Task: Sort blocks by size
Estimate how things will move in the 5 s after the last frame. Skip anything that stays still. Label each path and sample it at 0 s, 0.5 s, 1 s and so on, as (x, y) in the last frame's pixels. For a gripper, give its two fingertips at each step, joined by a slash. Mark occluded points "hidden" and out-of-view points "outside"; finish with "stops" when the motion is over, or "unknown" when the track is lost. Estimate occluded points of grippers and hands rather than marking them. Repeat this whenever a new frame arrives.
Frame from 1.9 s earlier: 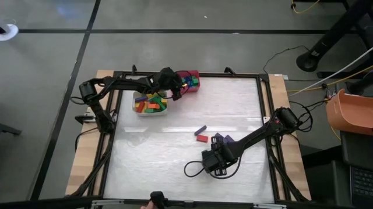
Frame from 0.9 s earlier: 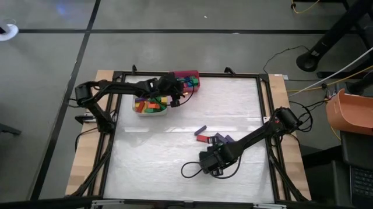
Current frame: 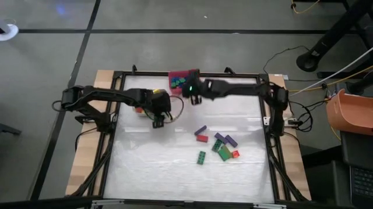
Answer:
long purple block: (200, 130) (200, 130) (200, 130) (200, 130) hidden hidden (170, 97) (165, 95) (158, 93) stops
robot's left gripper: (165, 112)/(165, 118) (170, 125)/(169, 131) (177, 131)/(176, 137) (177, 131)/(176, 137) (177, 131)/(176, 137) (174, 127)/(174, 134) (158, 112)/(159, 119) (155, 109)/(156, 116) (155, 109)/(156, 116) (154, 110)/(155, 117) (165, 116)/(165, 122)
robot's right gripper: (190, 86)/(189, 83) (188, 81)/(189, 75) (191, 90)/(191, 83) (205, 121)/(201, 114) (206, 131)/(202, 125) (203, 130)/(202, 128) (171, 110)/(171, 107) (169, 93)/(170, 90) (157, 97)/(158, 93) (160, 95)/(160, 91) (172, 97)/(171, 93)

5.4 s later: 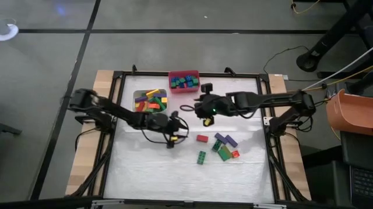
robot's left gripper: (188, 130)/(187, 137) (202, 136)/(201, 143) (202, 136)/(202, 142) (199, 136)/(198, 140) (175, 116)/(174, 120) (154, 103)/(155, 107) (138, 96)/(141, 101) stops
robot's right gripper: (194, 103)/(194, 99) (201, 111)/(200, 107) (201, 112)/(201, 108) (207, 117)/(207, 113) (217, 128)/(216, 123) (224, 141)/(224, 137) (227, 151)/(227, 147) (229, 157)/(229, 151) (232, 161)/(230, 152) (236, 159)/(233, 150) (237, 159)/(234, 151)

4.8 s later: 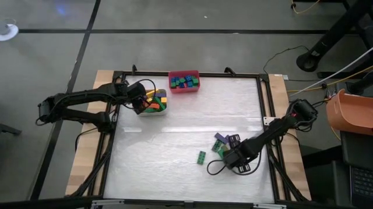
long green block: (201, 157) (201, 157) (201, 157) (201, 157) (201, 157) (201, 157) (201, 157) (201, 157) (201, 157) hidden (184, 150)
robot's left gripper: (137, 94)/(141, 100) (137, 94)/(141, 100) (137, 94)/(141, 99) (139, 93)/(143, 98) (141, 94)/(145, 100) (166, 103)/(168, 110) (190, 136)/(188, 144) (204, 153)/(201, 160) (202, 155)/(200, 162) (187, 149)/(184, 156) (181, 142)/(183, 149)
robot's right gripper: (236, 159)/(233, 150) (236, 159)/(235, 154) (221, 144)/(218, 138) (193, 98)/(192, 93) (191, 85)/(191, 78) (193, 82)/(194, 73) (197, 101)/(196, 92) (200, 116)/(198, 106) (203, 126)/(200, 117) stops

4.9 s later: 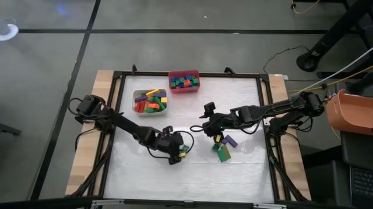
long green block: (184, 150) (185, 150) (184, 149) (183, 149) (182, 143) hidden hidden hidden hidden hidden (137, 98)
robot's left gripper: (181, 142)/(182, 149) (185, 147)/(189, 153) (184, 146)/(188, 152) (179, 144)/(182, 150) (181, 143)/(182, 145) (164, 113)/(165, 116) (144, 95)/(145, 98) (137, 94)/(140, 98) (139, 93)/(141, 97) (147, 97)/(149, 101) (151, 113)/(154, 117)
robot's right gripper: (203, 127)/(200, 118) (203, 127)/(200, 118) (203, 127)/(200, 118) (203, 127)/(200, 118) (206, 138)/(202, 129) (210, 146)/(205, 137) (209, 147)/(204, 138) (209, 147)/(204, 138) (215, 146)/(210, 138) (222, 145)/(216, 138) (223, 146)/(217, 139)

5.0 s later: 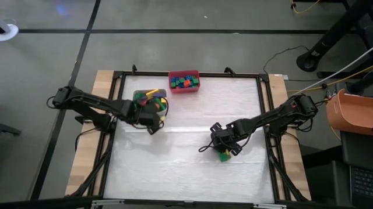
robot's left gripper: (151, 113)/(154, 117) (166, 126)/(169, 130) (170, 132)/(173, 136) (171, 133)/(173, 137) (171, 133)/(173, 137) (175, 134)/(177, 138) (182, 141)/(184, 145) (193, 146)/(192, 151) (195, 152)/(193, 156) stops
robot's right gripper: (223, 146)/(217, 139) (222, 145)/(217, 139) (219, 144)/(217, 141) (218, 145)/(214, 141) (218, 146)/(212, 138) (216, 147)/(211, 140) (209, 144)/(206, 140) (200, 148)/(197, 143) (201, 153)/(198, 148) (201, 155)/(198, 150) (200, 157)/(197, 152)

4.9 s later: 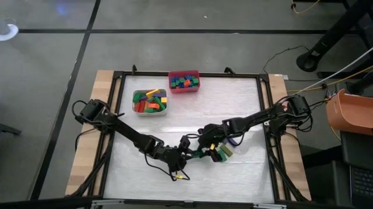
long green block: (198, 154) (197, 154) (194, 151) (193, 151) (193, 153) (191, 152) (191, 151) (192, 152) (182, 140) (160, 113) (150, 98)
robot's left gripper: (195, 152)/(193, 156) (194, 152)/(192, 156) (194, 151)/(193, 156) (195, 150)/(192, 154) (194, 148)/(192, 151) (194, 149)/(192, 154) (195, 149)/(192, 156) (194, 151)/(193, 154) (189, 144)/(189, 147) (156, 111)/(157, 114) (145, 98)/(146, 100)
robot's right gripper: (200, 158)/(197, 152) (198, 156)/(196, 150) (196, 154)/(194, 149) (195, 156)/(193, 150) (196, 158)/(194, 153) (195, 157)/(193, 152) (194, 155)/(193, 149) (195, 155)/(193, 150) (196, 154)/(193, 147) (202, 148)/(198, 141) (208, 153)/(203, 146)

